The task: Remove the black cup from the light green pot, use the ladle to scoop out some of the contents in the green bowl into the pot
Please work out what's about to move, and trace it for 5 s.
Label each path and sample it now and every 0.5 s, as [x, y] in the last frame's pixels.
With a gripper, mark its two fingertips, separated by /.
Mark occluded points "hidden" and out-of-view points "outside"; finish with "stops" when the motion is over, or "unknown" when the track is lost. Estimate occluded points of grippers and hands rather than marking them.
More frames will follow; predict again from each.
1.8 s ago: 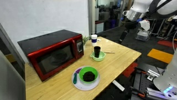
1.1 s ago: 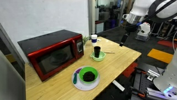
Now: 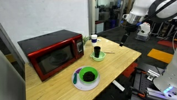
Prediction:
gripper: [123, 41]/[121, 45] [122, 35]/[119, 39] [120, 17]/[117, 18] [114, 15]/[109, 15] [108, 20]/[103, 21] [105, 28]/[99, 30] [104, 34]/[99, 36] [105, 36]/[100, 39] [104, 35]/[100, 38] [103, 38]/[99, 41] [102, 42]/[98, 45]

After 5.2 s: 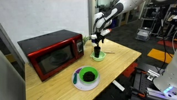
black cup: [97, 52] [97, 52] [97, 52] [98, 52] [99, 51] [101, 46] [103, 35] [105, 25] [105, 24] [103, 31] [102, 36]
gripper: [103, 43]/[98, 46] [103, 45]/[99, 48] [102, 47]/[99, 50] [101, 49]/[100, 50] [100, 49]/[100, 49] [102, 45]/[102, 45] [106, 33]/[106, 33] [110, 25]/[109, 25] [109, 24]/[108, 24] [106, 30]/[106, 30] [105, 35]/[105, 35]

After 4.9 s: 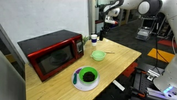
black cup: [101, 36] [102, 39] [101, 43] stops
gripper: [105, 35]/[105, 35] [105, 38]/[105, 38] [104, 41]/[104, 41] [105, 41]/[103, 41] [105, 39]/[100, 39] [105, 35]/[99, 36] [108, 37]/[103, 40] [115, 40]/[113, 44] [115, 38]/[117, 42] [115, 38]/[117, 42] [111, 41]/[114, 44]

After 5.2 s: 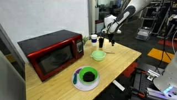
gripper: [110, 42]/[113, 46] [108, 44]/[112, 48] [107, 45]/[110, 48] [105, 46]/[108, 49] [104, 47]/[106, 50] [104, 48]/[106, 51] [104, 49]/[106, 52] [103, 50]/[106, 53] [103, 51]/[104, 52] stops

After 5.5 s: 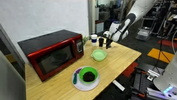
wooden ladle: [106, 48] [108, 44] [109, 44] [109, 46] [109, 46] [109, 46] [109, 46] [108, 44] [105, 45] [101, 46] [95, 54]
gripper: [106, 47]/[107, 49] [108, 43]/[108, 44] [110, 42]/[110, 44] [111, 45]/[112, 47] [111, 44]/[112, 46] [111, 44]/[112, 45] [111, 44]/[112, 45] [111, 43]/[112, 44] [107, 40]/[109, 42] [100, 45]/[102, 47] [94, 52]/[96, 53]

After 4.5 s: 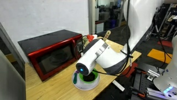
wooden ladle: [101, 46] [95, 54] [94, 56] [94, 57] [95, 60] [94, 62] [93, 64] [92, 63] [92, 62] stops
gripper: [99, 46]/[101, 47] [94, 52]/[96, 54] [93, 53]/[95, 54] [93, 53]/[96, 55] [94, 56]/[97, 57] [94, 58]/[97, 59] [93, 60]/[96, 61] [92, 60]/[94, 61] [92, 59]/[94, 60] [92, 60]/[94, 61] [90, 62]/[92, 63]

